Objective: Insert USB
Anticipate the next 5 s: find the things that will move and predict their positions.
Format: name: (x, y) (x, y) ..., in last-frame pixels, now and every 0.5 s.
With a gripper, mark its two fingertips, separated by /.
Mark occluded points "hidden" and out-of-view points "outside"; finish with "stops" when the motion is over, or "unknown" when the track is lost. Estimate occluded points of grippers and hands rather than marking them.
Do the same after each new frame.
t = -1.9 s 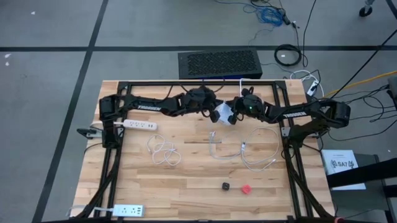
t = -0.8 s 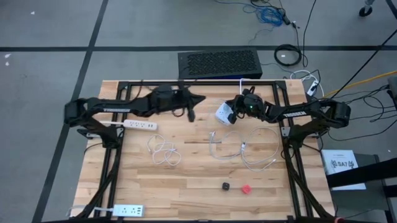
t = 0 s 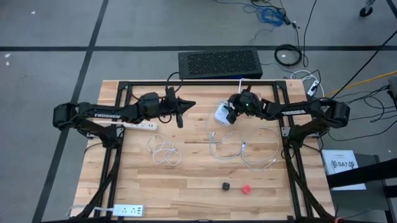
white square power strip: (224, 114) (224, 114) (224, 111) (242, 100) (250, 98) (254, 98) stops
pale gray USB cable: (225, 138) (225, 138) (225, 137) (227, 131) (231, 129) (233, 128) (237, 124) (242, 120) stops
robot's left gripper: (195, 103)/(195, 103) (194, 104)/(194, 104) (190, 105)/(190, 105) (189, 107)/(189, 107) (185, 101)/(185, 101) (183, 106)/(183, 106) (179, 105)/(179, 105) (173, 110)/(173, 110) (155, 120)/(155, 120) (145, 129)/(145, 129) (168, 129)/(168, 129)
robot's right gripper: (224, 106)/(227, 101) (226, 109)/(230, 102) (228, 117)/(228, 117) (246, 106)/(246, 106) (253, 100)/(253, 100) (234, 128)/(234, 128) (243, 115)/(243, 115) (241, 107)/(241, 107) (234, 129)/(234, 129) (234, 131)/(234, 131) (232, 135)/(232, 135)

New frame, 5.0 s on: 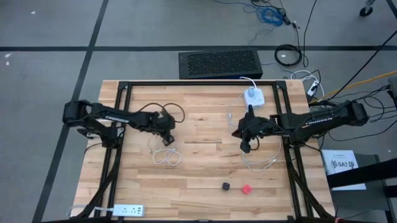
black USB charger: (226, 186) (226, 186) (226, 186) (226, 186) hidden hidden (210, 136) hidden hidden hidden hidden
robot's left gripper: (168, 129)/(168, 129) (179, 123)/(179, 123) (178, 132)/(178, 132) (177, 132)/(177, 132) (177, 132)/(177, 132) (179, 129)/(179, 129) (170, 124)/(170, 124) (154, 118)/(154, 118) (141, 113)/(141, 113) (144, 117)/(144, 117) (168, 121)/(168, 121)
robot's right gripper: (232, 135)/(232, 135) (234, 170)/(234, 168) (229, 184)/(229, 184) (227, 187)/(226, 181) (225, 181)/(225, 181) (212, 149)/(212, 148) (215, 138)/(216, 135) (208, 135)/(212, 127) (208, 137)/(211, 130) (209, 134)/(211, 130) (210, 132)/(211, 128)

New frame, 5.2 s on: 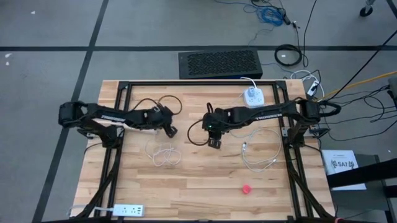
long white power strip: (140, 128) hidden hidden hidden hidden hidden hidden (167, 123) (171, 124) (174, 124) (174, 125)
robot's left gripper: (173, 121)/(173, 121) (138, 120)/(138, 120) (165, 122)/(165, 122) (176, 117)/(176, 117) (141, 118)/(141, 118) (135, 123)/(135, 123) (140, 123)/(140, 123) (164, 124)/(164, 124) (173, 125)/(173, 125) (174, 126)/(174, 126) (158, 122)/(158, 122)
robot's right gripper: (209, 133)/(210, 129) (207, 133)/(208, 128) (210, 134)/(211, 130) (217, 137)/(218, 133) (207, 135)/(208, 128) (207, 134)/(208, 127) (211, 133)/(211, 129) (214, 134)/(214, 134) (186, 126)/(186, 126) (188, 129)/(188, 129) (196, 130)/(196, 130)

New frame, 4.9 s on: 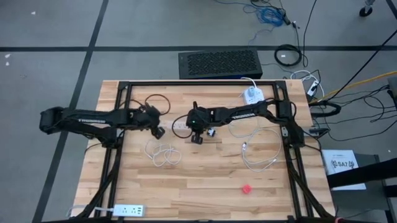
long white power strip: (174, 125) (175, 126) (178, 125) (183, 125) (187, 125) (187, 125) (189, 125) stops
robot's left gripper: (161, 121)/(161, 121) (166, 126)/(166, 126) (174, 125)/(174, 125) (177, 124)/(177, 124) stops
robot's right gripper: (195, 130)/(195, 130) (199, 132)/(199, 132) (200, 131)/(200, 131) (206, 128)/(206, 127) (209, 136)/(212, 130) (214, 134)/(217, 127) (221, 138)/(220, 129) (219, 137)/(216, 129) (219, 137)/(217, 133) (219, 137)/(219, 133) (226, 138)/(229, 129)

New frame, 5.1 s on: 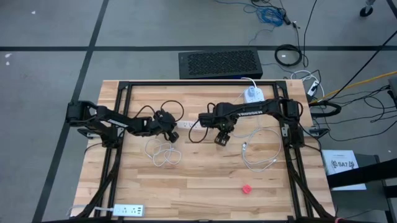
black USB charger: hidden hidden hidden hidden hidden hidden hidden hidden (197, 126) (197, 130) (194, 147)
long white power strip: (191, 125) (193, 126) (194, 126) (193, 126) (193, 126) (193, 126) (193, 126) (193, 126) (194, 129) (195, 135) (179, 148)
tangled white USB cable: (163, 153) (163, 153) (163, 153) (163, 153) (163, 153) (163, 153) (163, 153) (163, 153) (163, 153) (163, 153) (152, 163)
robot's right gripper: (227, 137)/(231, 128) (234, 138)/(238, 132) (227, 142)/(227, 138) (226, 132)/(222, 128) (225, 134)/(218, 129) (225, 135)/(218, 131) (222, 134)/(219, 131) (198, 140)/(197, 136) (194, 128)/(194, 124) (199, 133)/(198, 129) (194, 150)/(193, 146)

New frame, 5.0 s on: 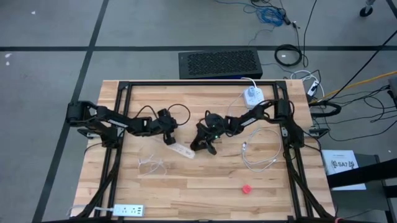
black USB charger: (194, 147) (193, 143) (194, 144) (194, 144) (194, 144) (195, 144) (193, 141) (184, 129) (181, 135) (183, 148) (186, 143)
long white power strip: (179, 148) (164, 142) (164, 143) (163, 147) (162, 149) (164, 148) (168, 138) (167, 136) (167, 138) (171, 146) (179, 144)
robot's left gripper: (178, 125)/(178, 125) (179, 124)/(179, 124) (150, 130)/(150, 130) (155, 132)/(155, 132) (161, 130)/(161, 130) (144, 146)/(144, 146) (156, 140)/(156, 140) (152, 142)/(152, 142) (144, 137)/(144, 137) (160, 134)/(160, 134) (165, 134)/(165, 134)
robot's right gripper: (194, 150)/(193, 146) (192, 145)/(191, 141) (194, 146)/(192, 142) (194, 146)/(192, 142) (193, 146)/(192, 142) (194, 147)/(193, 143) (193, 145)/(191, 141) (182, 129)/(182, 125) (180, 135)/(180, 131) (181, 153)/(180, 149) (190, 140)/(189, 136)

